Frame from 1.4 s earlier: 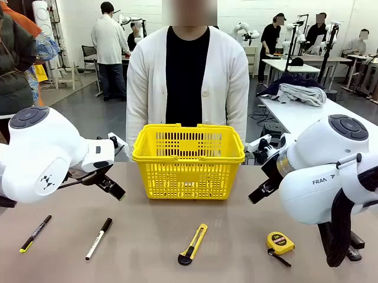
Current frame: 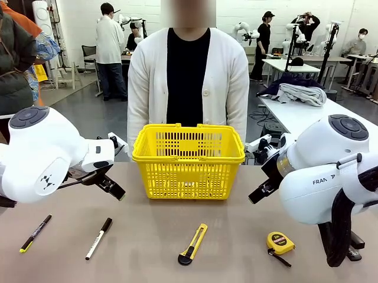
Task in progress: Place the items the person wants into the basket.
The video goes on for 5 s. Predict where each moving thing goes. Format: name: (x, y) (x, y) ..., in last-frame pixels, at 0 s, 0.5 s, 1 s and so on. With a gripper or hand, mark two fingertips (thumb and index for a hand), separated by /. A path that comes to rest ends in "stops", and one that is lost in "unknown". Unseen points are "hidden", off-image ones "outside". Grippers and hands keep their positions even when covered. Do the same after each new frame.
robot's left gripper: (122, 198)/(103, 185) (113, 175)/(93, 161) (108, 136)/(87, 120) (109, 135)/(88, 119) (91, 128)/(73, 114) (0, 116)/outside outside outside (3, 106)/outside (7, 109)/(1, 108) (6, 108)/outside
robot's right gripper: (271, 188)/(251, 201) (284, 171)/(263, 185) (321, 131)/(294, 149) (322, 126)/(294, 144) (331, 131)/(307, 145) outside outside outside outside outside outside

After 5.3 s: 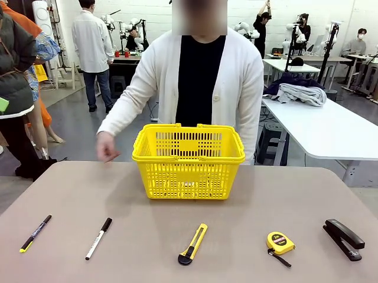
hand on the left: (118, 154)/(106, 162) (99, 170)/(85, 181) (81, 185)/(63, 200) (72, 194)/(53, 210) (71, 196)/(52, 212) (74, 194)/(56, 210) (78, 193)/(61, 208) outside outside outside outside
robot's left gripper: (6, 108)/outside (6, 108)/outside (5, 113)/outside outside outside outside (13, 195)/outside (35, 196)/(9, 184) (43, 213)/(17, 208) (47, 230)/(23, 224) (54, 229)/(31, 222)

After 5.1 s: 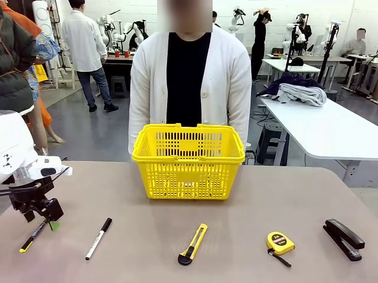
black and yellow highlighter pen: (36, 233) (36, 233) (36, 233) (35, 233) (32, 224) (11, 179) (9, 164) (12, 157) (25, 151) (78, 144) (130, 137)
robot's left gripper: (55, 228)/(32, 221) (53, 229)/(38, 224) (47, 228)/(44, 227) (46, 227)/(43, 226) (45, 222)/(43, 221) (18, 184)/(16, 182) (22, 157)/(21, 156) (21, 156)/(20, 154) (49, 145)/(49, 143) (138, 129)/(139, 127) (168, 126)/(168, 124)

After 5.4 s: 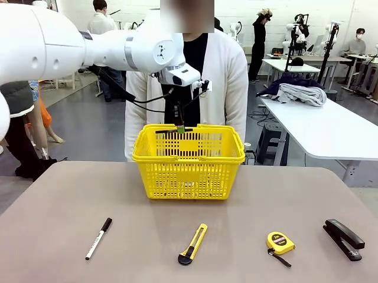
black and yellow highlighter pen: (172, 131) (173, 139) (174, 146) (175, 154) (176, 158) (177, 175) (177, 187) stops
robot's left gripper: (182, 133)/(182, 132) (183, 139)/(183, 137) (183, 141)/(183, 140) (186, 158)/(186, 157) (185, 161)/(187, 152) (186, 161)/(188, 154) (185, 153)/(187, 145) (167, 137)/(168, 126) (115, 157)/(115, 138) (96, 163)/(95, 145) (98, 163)/(97, 145)

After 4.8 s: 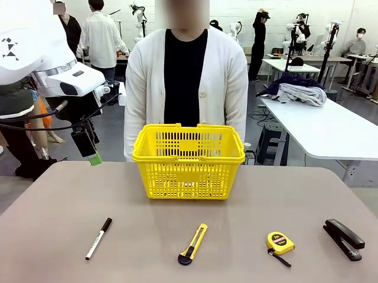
hand on the left: outside outside outside outside outside outside outside (128, 161)/(122, 175) (112, 199)/(97, 226) (115, 195)/(101, 220) (116, 192)/(103, 216)
robot's left gripper: (97, 163)/(96, 145) (98, 163)/(97, 145) (83, 152)/(84, 134) outside outside outside outside outside outside outside (35, 160)/(28, 148)

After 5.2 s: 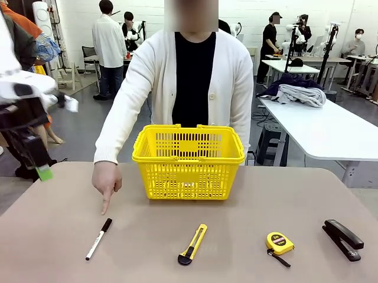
white marker with black cap: (99, 239) (99, 239) (99, 239) (99, 239) (99, 239) (99, 239) (99, 239) (98, 239) (96, 238) (93, 229) (90, 224)
hand on the left: (116, 190)/(103, 214) (117, 190)/(105, 213) (118, 183)/(106, 203) outside outside outside outside outside outside outside outside
robot's left gripper: (46, 178)/(34, 166) (72, 199)/(57, 187) (73, 200)/(59, 188) (76, 203)/(61, 192) (96, 228)/(75, 216) (102, 235)/(80, 224) (108, 236)/(86, 225) (100, 235)/(97, 234) (99, 235)/(98, 234) (99, 236)/(96, 234) (89, 200)/(86, 198)

